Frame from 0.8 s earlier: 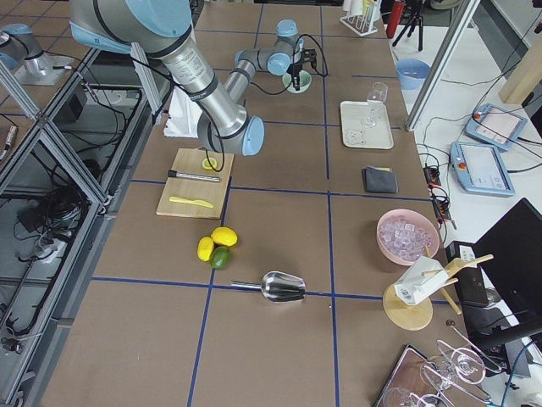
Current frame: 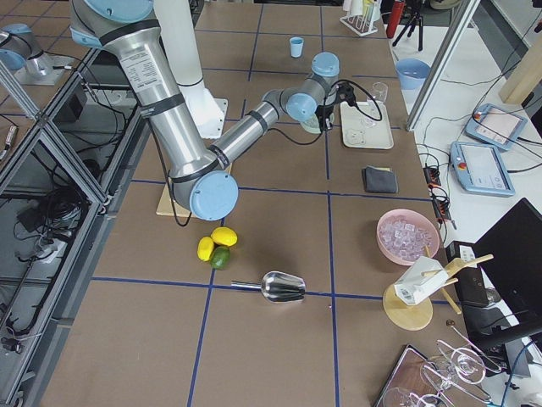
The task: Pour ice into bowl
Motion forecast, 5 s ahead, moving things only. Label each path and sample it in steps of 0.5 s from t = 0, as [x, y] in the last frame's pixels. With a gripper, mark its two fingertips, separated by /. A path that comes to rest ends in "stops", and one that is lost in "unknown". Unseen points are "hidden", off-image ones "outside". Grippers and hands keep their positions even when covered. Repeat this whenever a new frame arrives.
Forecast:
pale green bowl: [316, 120] [304, 164] [295, 198] [290, 217] [289, 223] [289, 223] hidden hidden hidden hidden hidden
robot's right gripper: [321, 129]/[322, 130] [316, 176]/[317, 177] [299, 212]/[300, 213] [297, 230]/[298, 231] [300, 225]/[303, 233] [314, 229]/[322, 251] [316, 262]/[322, 291] [295, 270]/[296, 301] [294, 266]/[296, 297] stops

